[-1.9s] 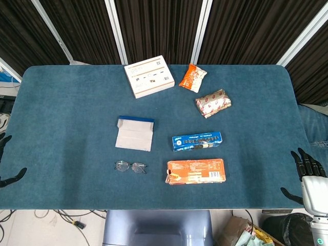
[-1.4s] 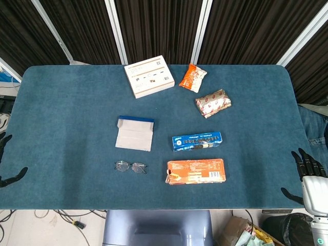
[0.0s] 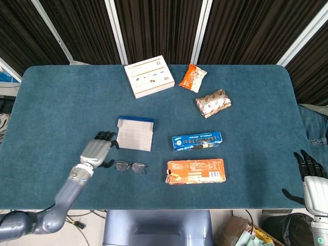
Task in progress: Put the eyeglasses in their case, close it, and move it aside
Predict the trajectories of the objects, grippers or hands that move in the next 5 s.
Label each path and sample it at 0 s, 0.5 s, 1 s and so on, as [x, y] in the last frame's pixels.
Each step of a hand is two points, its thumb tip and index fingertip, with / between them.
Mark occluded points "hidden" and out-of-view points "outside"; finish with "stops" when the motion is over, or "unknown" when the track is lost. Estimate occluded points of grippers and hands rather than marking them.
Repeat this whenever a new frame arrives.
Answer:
wire-frame eyeglasses: [131, 167] [131, 167] [131, 167] [131, 167] [131, 167] [130, 167] [130, 165] [129, 159] [130, 150] [131, 140] [131, 134]
left robot hand: [113, 161]/[118, 149] [124, 163]/[128, 155] [128, 165]/[129, 161] [130, 165]/[129, 163] [130, 165]/[130, 163] [130, 166]/[130, 164] [129, 164]/[129, 162] [128, 159]/[128, 157] [129, 150]/[130, 148] [129, 141]/[130, 138] [129, 135]/[130, 132]

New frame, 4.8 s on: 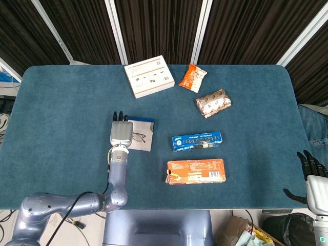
wire-frame eyeglasses: [130, 136] [131, 132] [135, 131] [136, 129] stops
left robot hand: [129, 136]/[130, 134] [130, 133]/[131, 130] [133, 131]/[134, 129] [134, 129]/[135, 127] [134, 129]/[135, 126] [135, 129]/[136, 125] [136, 129]/[137, 124] [139, 132]/[141, 116] [140, 138]/[143, 122] [124, 140]/[129, 122] [126, 146]/[130, 128]

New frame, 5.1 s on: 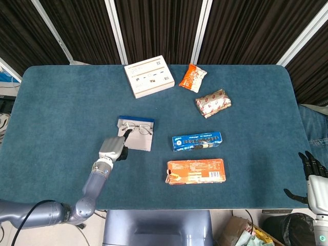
left robot hand: [127, 148]/[131, 130] [127, 145]/[132, 127] [129, 144]/[133, 127] [130, 144]/[134, 127] [133, 143]/[136, 126] [134, 143]/[137, 126] [135, 142]/[138, 124] [135, 141]/[138, 123] [136, 140]/[138, 122] [135, 139]/[137, 122] [135, 142]/[138, 125]

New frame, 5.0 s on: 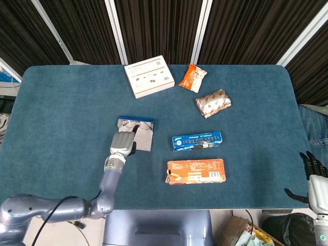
blue folding glasses case: [135, 133] [135, 133] [135, 133] [135, 133] [135, 133] [135, 133] [135, 133] [135, 132] [136, 131] [136, 129] [136, 126]
left robot hand: [135, 142]/[138, 125] [126, 154]/[132, 129] [125, 152]/[134, 125] [128, 153]/[138, 127] [131, 152]/[141, 129] [133, 151]/[142, 130] [133, 150]/[141, 129] [134, 149]/[141, 129] [134, 147]/[141, 127] [133, 144]/[140, 125] [133, 140]/[140, 122]

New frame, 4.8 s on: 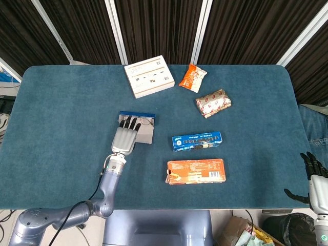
wire-frame eyeglasses: [138, 120] [139, 119] [139, 119] [139, 119] [139, 119] [137, 124] [129, 133] [126, 139] [125, 139] [126, 138] hidden
blue folding glasses case: [136, 128] [137, 123] [137, 121] [137, 121] [137, 122] [135, 127] [127, 135] [125, 138] stops
left robot hand: [133, 142]/[140, 124] [133, 136]/[138, 121] [132, 131]/[136, 116] [132, 132]/[136, 120] [131, 134]/[133, 123] [128, 135]/[130, 126] [115, 140]/[117, 130] [114, 145]/[116, 134] [118, 144]/[120, 134] [119, 142]/[120, 131] [117, 137]/[117, 126]

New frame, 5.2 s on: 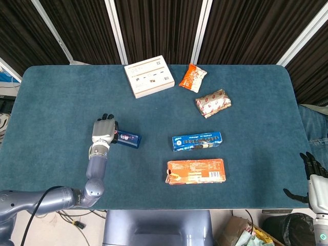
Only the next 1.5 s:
left robot hand: [116, 135]/[116, 124] [117, 134]/[117, 122] [116, 132]/[117, 113] [109, 128]/[112, 105]

